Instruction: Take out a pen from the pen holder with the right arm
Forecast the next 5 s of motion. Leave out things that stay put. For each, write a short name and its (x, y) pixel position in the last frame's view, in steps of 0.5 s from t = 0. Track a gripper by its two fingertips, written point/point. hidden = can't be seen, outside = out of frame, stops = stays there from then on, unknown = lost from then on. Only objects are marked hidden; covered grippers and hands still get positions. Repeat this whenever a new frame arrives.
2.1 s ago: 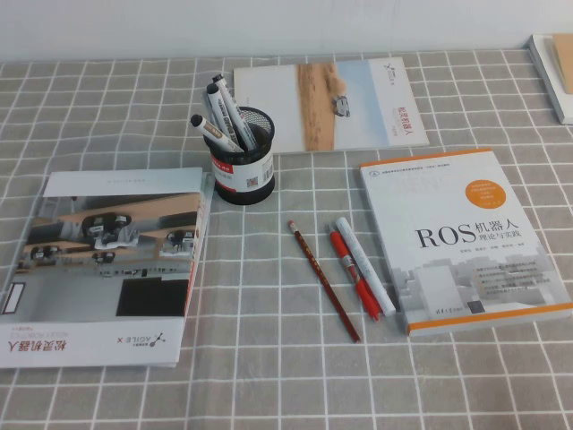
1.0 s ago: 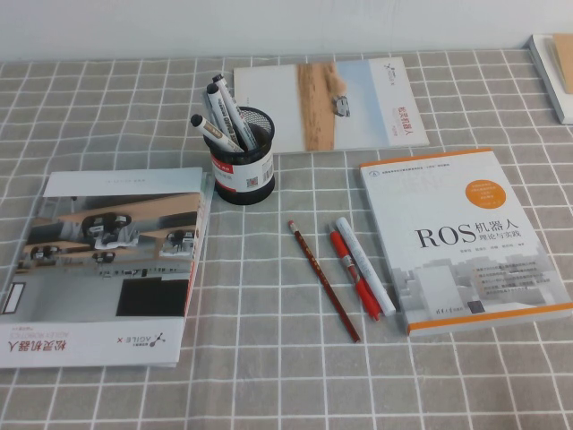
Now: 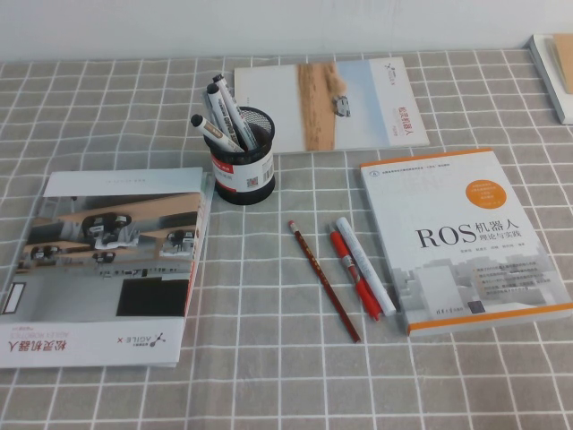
black robot gripper: outside outside outside (335, 276)/(335, 240) (218, 251)/(221, 208) (197, 218)/(189, 173) (179, 190)/(178, 152) (184, 188)/(184, 151) (191, 183)/(192, 148) (192, 182)/(196, 149) (192, 183)/(198, 158)

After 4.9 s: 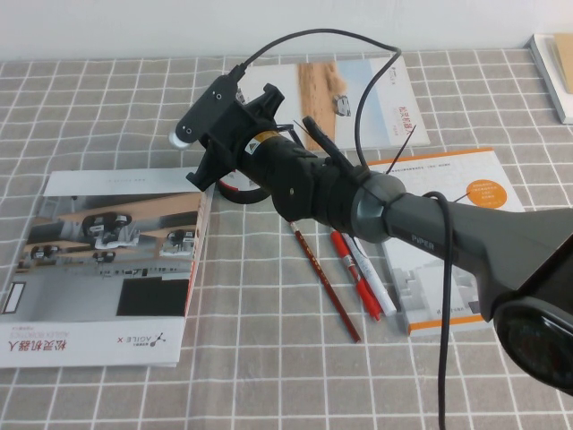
white marker with black cap: hidden hidden (224, 135) (229, 134) (284, 202) (339, 270) (342, 272) (342, 270) (340, 269) stops
black robot gripper: (193, 183)/(199, 156) (185, 175)/(192, 158) (167, 143)/(176, 126) (177, 129)/(184, 112) (240, 182)/(252, 168) (304, 236)/(320, 225) (306, 242)/(322, 231) (306, 243)/(323, 232) (298, 230)/(318, 221) (285, 211)/(309, 205) (273, 192)/(301, 189)

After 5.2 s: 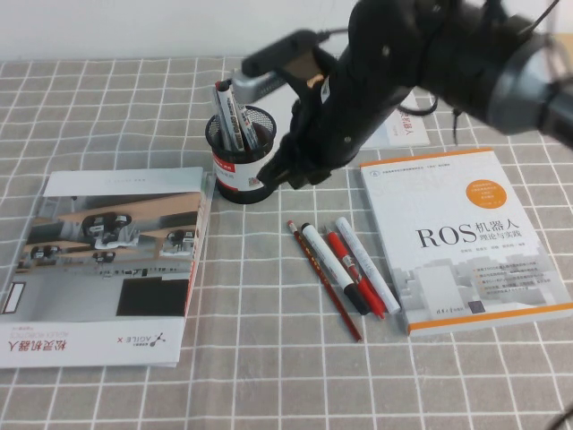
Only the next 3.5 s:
black robot gripper: (268, 185)/(297, 183) (452, 282)/(440, 231) (562, 340)/(526, 260) outside outside outside outside outside

